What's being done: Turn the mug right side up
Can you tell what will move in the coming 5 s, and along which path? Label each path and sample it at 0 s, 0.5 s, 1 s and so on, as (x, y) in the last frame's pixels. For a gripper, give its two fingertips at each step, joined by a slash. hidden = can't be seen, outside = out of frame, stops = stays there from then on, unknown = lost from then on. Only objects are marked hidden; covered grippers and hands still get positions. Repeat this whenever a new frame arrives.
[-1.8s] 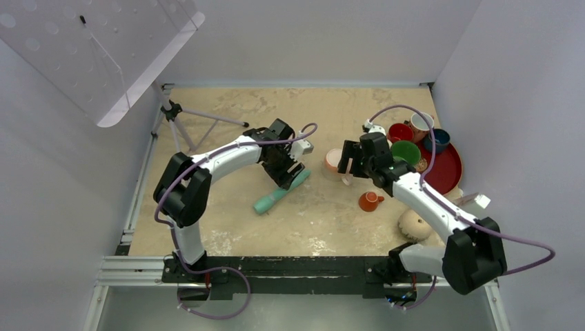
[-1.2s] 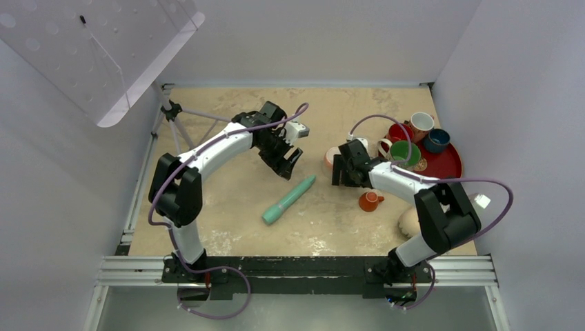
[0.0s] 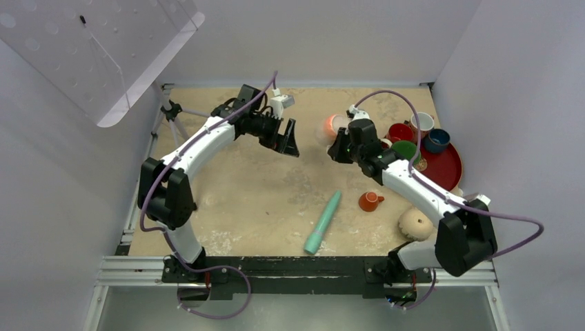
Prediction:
pink mug: (334, 128) (321, 116) (317, 110) (308, 109) (286, 132) (270, 168) (271, 164) (274, 162) (338, 125) (431, 123) (441, 143)
teal tapered stick: (323, 224) (343, 232) (349, 233) stops
robot's left gripper: (284, 148)/(299, 155) (298, 118)/(309, 121) (304, 116)/(311, 115) (310, 114)/(311, 114) (282, 138)/(284, 139) (256, 174)/(254, 176) (256, 166)/(253, 168) (259, 164)/(255, 166) (270, 138)/(258, 162) (254, 155)/(259, 180) (251, 160)/(258, 184)
robot's right gripper: (330, 151)/(333, 152) (317, 141)/(319, 141) (311, 133)/(313, 133) (305, 131)/(307, 132) (306, 150)/(321, 154) (292, 120)/(316, 119) (263, 148)/(280, 142) (273, 157)/(276, 155) (341, 127)/(345, 128) (443, 128)/(446, 132) (458, 152)/(459, 156)

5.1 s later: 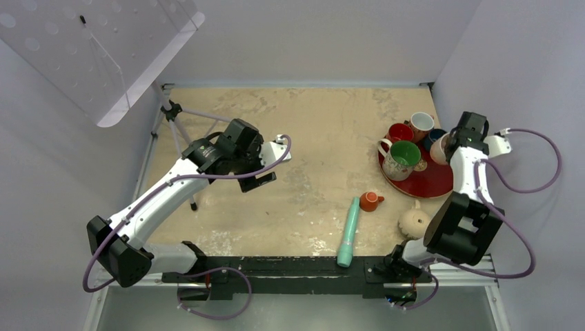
pink mug: (441, 149) (436, 158) (431, 158) (432, 155) (435, 155) (439, 154) (440, 154) (439, 154) (424, 154) stops
round red tray: (420, 162) (420, 162) (420, 162) (420, 162) (420, 162) (420, 162) (420, 162) (420, 162) (407, 159) stops
patterned mug with green interior: (400, 159) (400, 159) (400, 159) (400, 159) (400, 159) (400, 159) (400, 159) (400, 159) (384, 157) stops
red mug: (400, 134) (400, 134) (400, 134) (400, 134) (400, 134) hidden (400, 134) (400, 134) (388, 131) stops
robot's right gripper: (455, 159)/(457, 162) (445, 168)/(447, 172) (441, 166)/(442, 169) (442, 150)/(447, 162) (381, 118)/(390, 120) (370, 156)/(377, 156) (375, 162)/(384, 161) (376, 159)/(379, 158) (339, 143)/(341, 142) (324, 144)/(331, 141) (344, 169)/(370, 175)

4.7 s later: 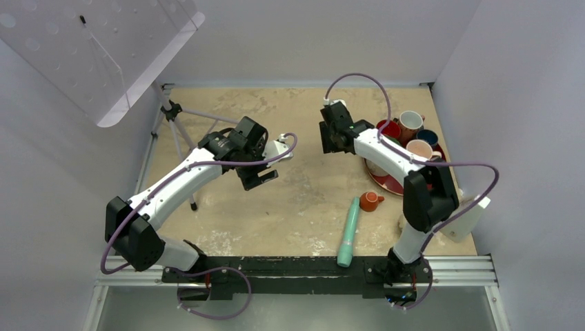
small orange mug: (369, 201) (369, 201) (369, 201) (367, 200) (362, 197) (336, 156) (321, 125) (319, 115) (317, 110) (299, 127) (265, 158)
teal tapered stick: (349, 233) (349, 233) (349, 233) (345, 232) (336, 230) (325, 226) (314, 221) (308, 219) (309, 219) (314, 221) (323, 225)
robot's left gripper: (248, 162)/(257, 184) (250, 163)/(258, 185) (250, 162)/(258, 185) (250, 162)/(258, 185) (250, 162)/(258, 185) (268, 165)/(277, 182) (292, 132)/(292, 148) (309, 115)/(305, 139) (315, 123)/(314, 128) (295, 140)/(294, 142) (255, 168)/(254, 169)
robot's right gripper: (330, 148)/(343, 146) (360, 168)/(380, 181) (380, 178)/(392, 199) (366, 182)/(379, 203) (360, 189)/(370, 203) (328, 152)/(342, 161) (313, 124)/(322, 123) (315, 115)/(322, 110) (312, 114)/(317, 108) (320, 114)/(337, 106) (272, 130)/(295, 124)

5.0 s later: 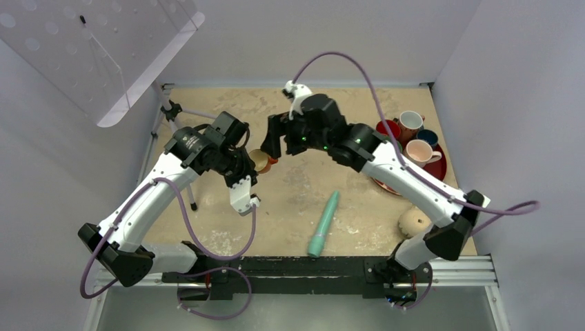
small orange mug: (262, 161) (262, 162) (312, 165) (376, 183) (402, 184) (401, 181) (400, 180) hidden hidden hidden hidden
round red tray: (406, 159) (406, 159) (406, 159) (406, 159) (406, 159) (406, 159) (406, 159) (406, 159) (406, 159) (405, 160) (385, 161)
patterned mug with green interior: (383, 155) (383, 155) (383, 155) (383, 155) (383, 155) (383, 155) (383, 155) (383, 155) (383, 156) (383, 157) (366, 158)
brown mug with white interior: (409, 124) (409, 124) (409, 124) (409, 124) (409, 124) (409, 124) (409, 124) (409, 124) (409, 124) (409, 124) (388, 123)
dark blue mug: (426, 140) (426, 140) (426, 140) (426, 140) (426, 140) (426, 140) (426, 140) (426, 140) (426, 140) (426, 140) (406, 138)
robot's left gripper: (254, 167)/(253, 167) (254, 166)/(253, 167) (269, 149)/(249, 170) (256, 167)/(250, 198) (253, 164)/(252, 196) (254, 161)/(252, 192) stops
robot's right gripper: (263, 146)/(285, 138) (264, 154)/(268, 152) (322, 162)/(323, 162) (391, 189)/(392, 189) (409, 189)/(409, 189) (406, 177)/(410, 188) (394, 160)/(405, 172) (346, 162)/(362, 161) (354, 152)/(368, 151) (355, 153)/(363, 151) (338, 152)/(342, 151)

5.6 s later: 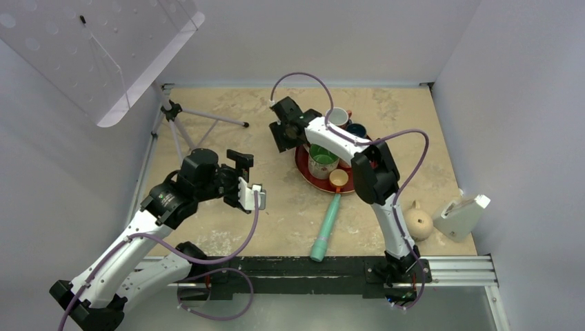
round beige mug: (416, 224) (416, 224) (416, 224) (415, 224) (410, 227) (410, 227) (409, 226) (401, 228) stops
robot's right gripper: (281, 150)/(292, 146) (291, 115)/(308, 113) (405, 168)/(420, 187) (424, 197)/(430, 217) (402, 187)/(408, 206) (428, 198)/(432, 217) (412, 194)/(419, 214) (397, 174)/(408, 192) (387, 169)/(412, 176) (382, 193)/(403, 197) (385, 203)/(401, 205)

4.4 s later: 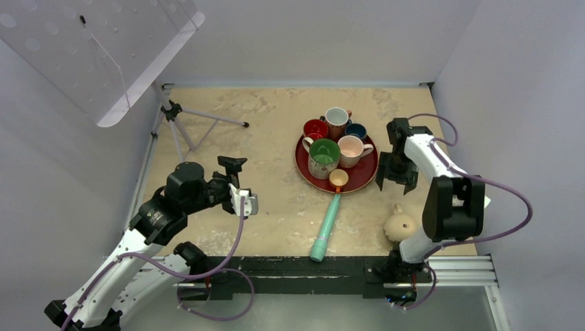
robot's right gripper: (383, 190)/(404, 193) (385, 203)/(401, 205) (387, 205)/(390, 206) (378, 201)/(396, 203) (376, 140)/(402, 151) (386, 175)/(397, 199) (386, 191)/(389, 215) (386, 194)/(385, 214) (390, 201)/(388, 215) (395, 202)/(395, 208) (408, 179)/(417, 203)

